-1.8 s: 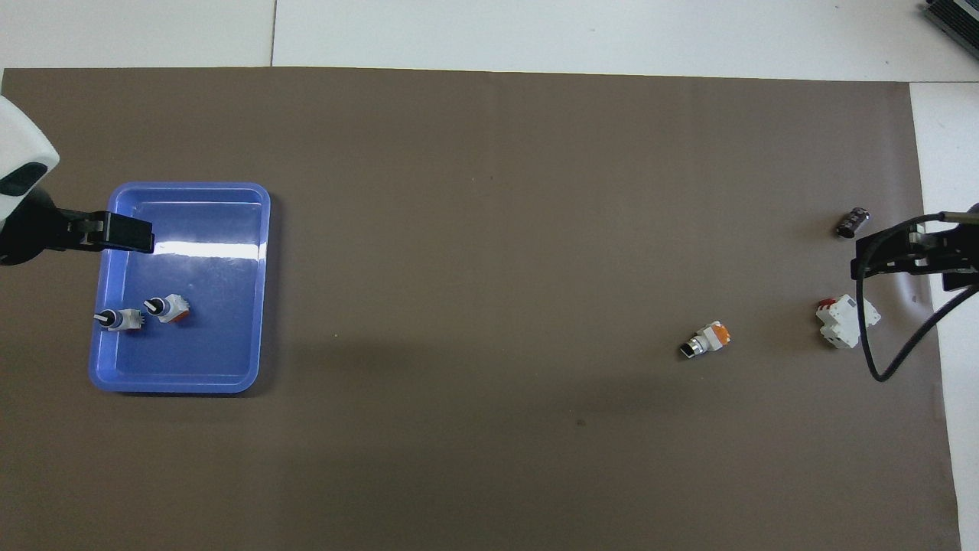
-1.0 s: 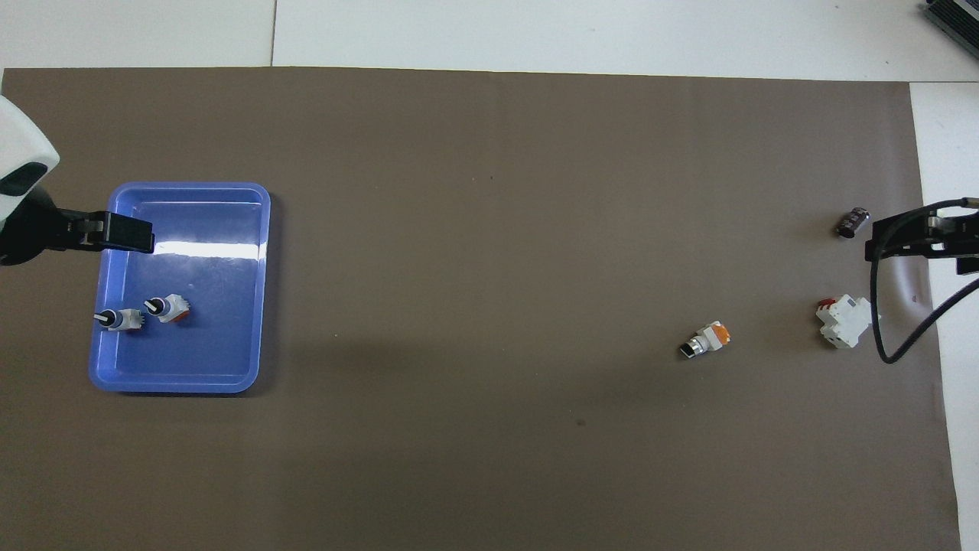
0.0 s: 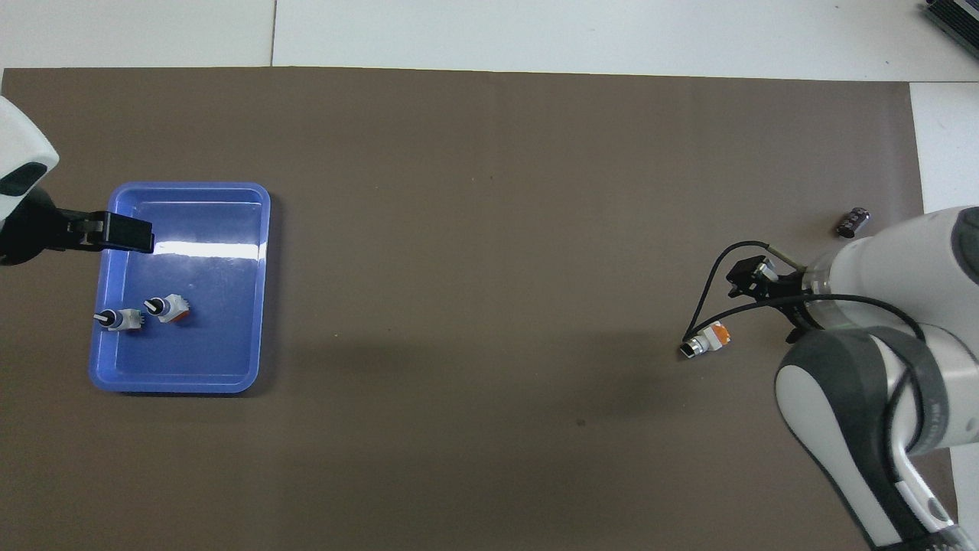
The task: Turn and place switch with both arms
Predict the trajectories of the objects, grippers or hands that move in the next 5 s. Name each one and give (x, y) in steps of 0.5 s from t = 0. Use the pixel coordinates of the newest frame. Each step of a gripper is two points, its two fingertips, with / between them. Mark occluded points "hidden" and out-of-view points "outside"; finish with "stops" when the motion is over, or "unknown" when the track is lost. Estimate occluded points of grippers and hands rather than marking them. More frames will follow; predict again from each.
white rotary switch with orange and green blocks: (705, 340) (705, 340) (705, 340) (705, 341) (705, 342) (704, 346) (694, 340) (658, 317) (601, 308) (525, 288) (489, 275)
robot's left gripper: (144, 241)/(61, 240) (144, 242)/(60, 240) (144, 242)/(60, 240) (144, 242)/(60, 240) (144, 242)/(61, 240) (145, 242)/(61, 240) (148, 241)/(65, 239) (211, 222)/(145, 240) (306, 213)/(260, 243) (360, 213)/(334, 248) (355, 206)/(333, 251)
robot's right gripper: (791, 333)/(737, 291) (746, 358)/(703, 315) (737, 365)/(700, 323) (732, 368)/(699, 323) (730, 367)/(698, 323) (716, 360)/(697, 331) (692, 348)/(681, 326) (659, 333)/(649, 304) (584, 331)/(578, 292) (518, 301)/(519, 260) (477, 299)/(480, 257)

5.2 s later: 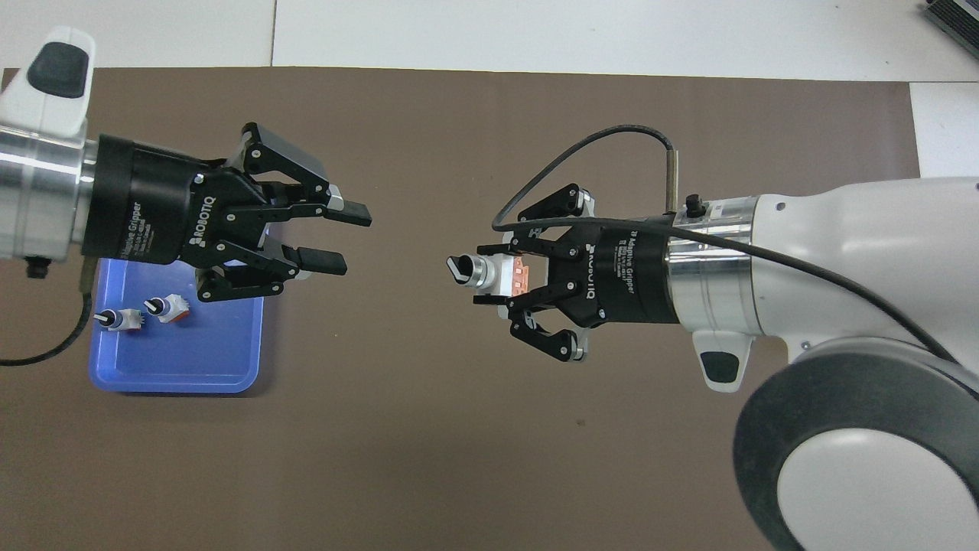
robot's left gripper: (364, 215)/(341, 261) (432, 263)/(401, 301) (439, 258)/(411, 290) (459, 225)/(434, 255) (465, 261)/(440, 286) (463, 268)/(443, 287) (460, 272)/(453, 279) (462, 270)/(455, 278) (464, 263)/(459, 272) (464, 246)/(464, 257) (458, 245)/(461, 255)

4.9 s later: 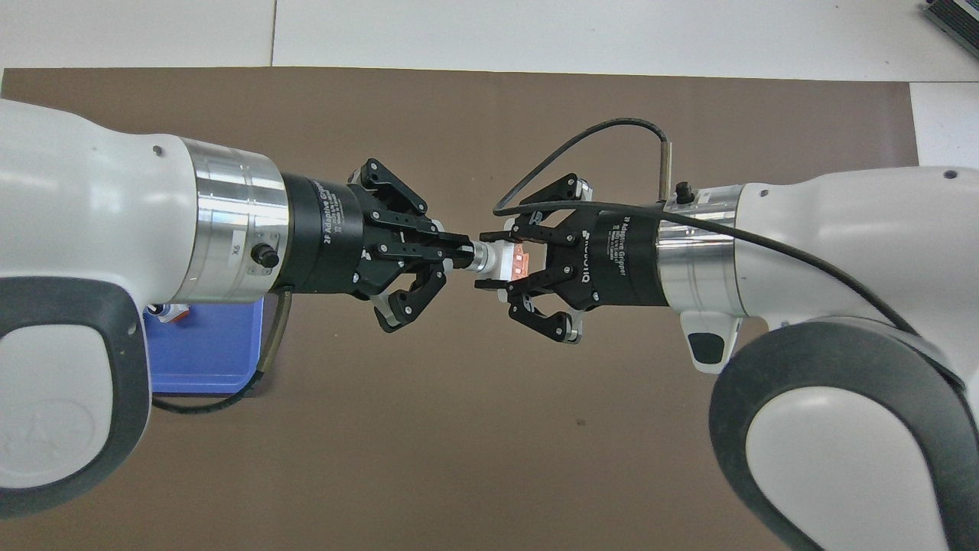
white rotary switch with orange and green blocks: (493, 259) (484, 265) (473, 275) (463, 278) (418, 272) (366, 288) (264, 292) (214, 297) (197, 302) (221, 315) (230, 327)
robot's left gripper: (460, 244)/(463, 254) (450, 251)/(455, 258) (436, 263)/(442, 268) (428, 267)/(435, 272) (380, 261)/(386, 265) (344, 278)/(350, 282) (239, 285)/(244, 292) (176, 291)/(177, 299) (177, 293)/(178, 299) (179, 268)/(178, 302) (187, 191)/(176, 225)
robot's right gripper: (479, 283)/(483, 243) (472, 288)/(475, 249) (461, 298)/(464, 260) (456, 302)/(458, 264) (483, 318)/(484, 258) (593, 340)/(556, 263) (760, 281)/(694, 243) (887, 274)/(811, 256) (942, 268)/(857, 249) (960, 267)/(869, 257) (950, 273)/(861, 263)

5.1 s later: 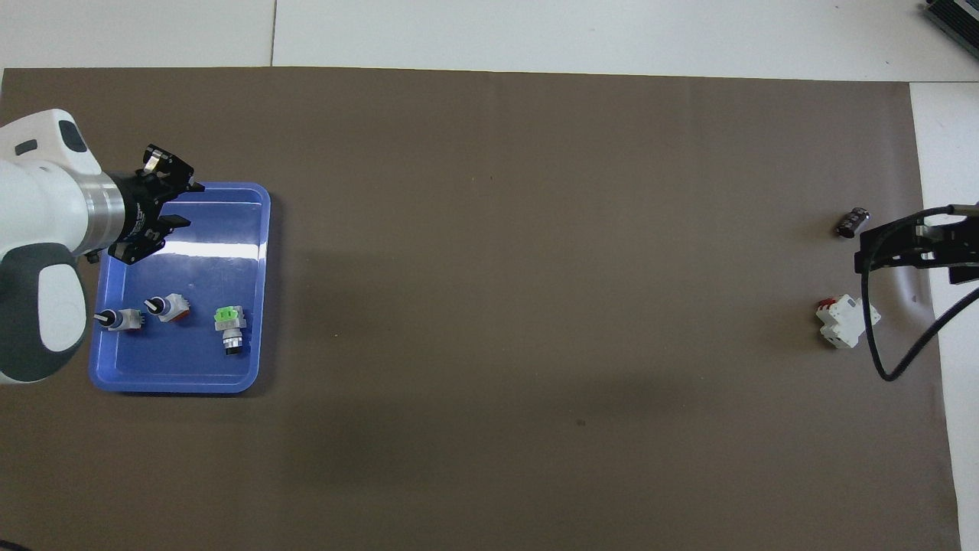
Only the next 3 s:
robot's left gripper: (194, 185)/(181, 218) (203, 180)/(171, 192) (158, 189)/(117, 188) (169, 205)/(121, 200) (160, 163)/(74, 155) (134, 175)/(47, 169) (176, 184)/(91, 172)

